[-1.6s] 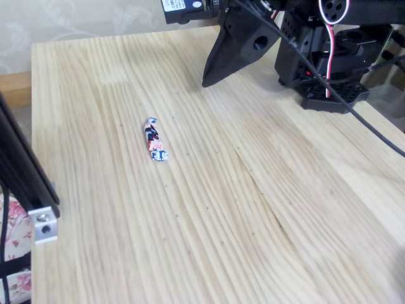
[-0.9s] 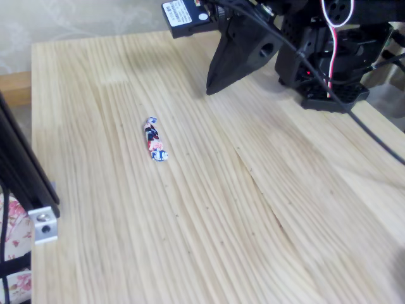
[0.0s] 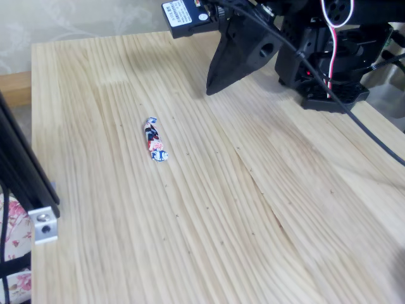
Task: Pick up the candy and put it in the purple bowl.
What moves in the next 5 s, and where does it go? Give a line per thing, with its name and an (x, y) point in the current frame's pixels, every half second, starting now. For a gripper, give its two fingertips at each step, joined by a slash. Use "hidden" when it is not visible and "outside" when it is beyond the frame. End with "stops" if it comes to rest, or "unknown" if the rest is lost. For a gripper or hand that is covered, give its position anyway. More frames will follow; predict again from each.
black robot gripper: (207, 92)/(209, 95) (207, 92)/(209, 95) (207, 92)/(209, 95) (206, 92)/(208, 95) (206, 93)/(208, 96) (206, 94)/(208, 96) (203, 92)/(205, 94) (191, 83)/(194, 85) (182, 94)/(191, 95) (173, 105)/(188, 106) (163, 116)/(183, 116)

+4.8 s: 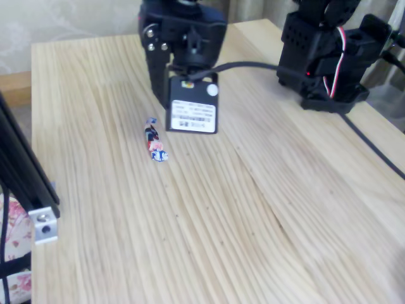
wrapped candy: (155, 140) hidden hidden hidden hidden hidden (159, 154) stops
black robot gripper: (168, 111)/(186, 112) (156, 123)/(178, 122) (145, 134)/(170, 132) (135, 144)/(164, 141) (134, 148)/(162, 145) (136, 147)/(161, 145) (138, 146)/(161, 145) (129, 141)/(153, 140) (121, 139)/(148, 137) (126, 152)/(158, 149) (133, 163)/(166, 160)

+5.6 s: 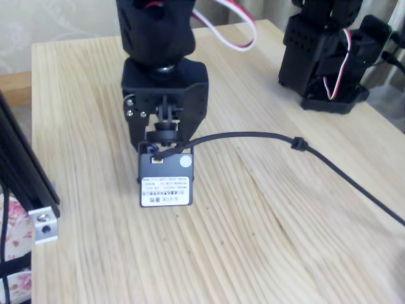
wrapped candy: (161, 162) (161, 161) (162, 160) (181, 138) (212, 101) (237, 72) hidden hidden hidden hidden hidden
black robot gripper: (146, 167)/(174, 165) (149, 165)/(171, 164) (153, 164)/(169, 163) (173, 142)/(187, 141) (204, 106)/(219, 106) (228, 77)/(245, 79) outside outside outside outside outside

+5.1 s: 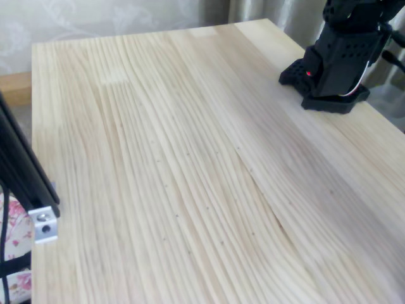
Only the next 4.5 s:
black robot gripper: outside outside outside (244, 80)/(248, 82) (212, 73)/(215, 75) (201, 74)/(204, 76) (203, 81)/(206, 83) (206, 88)/(208, 91) stops

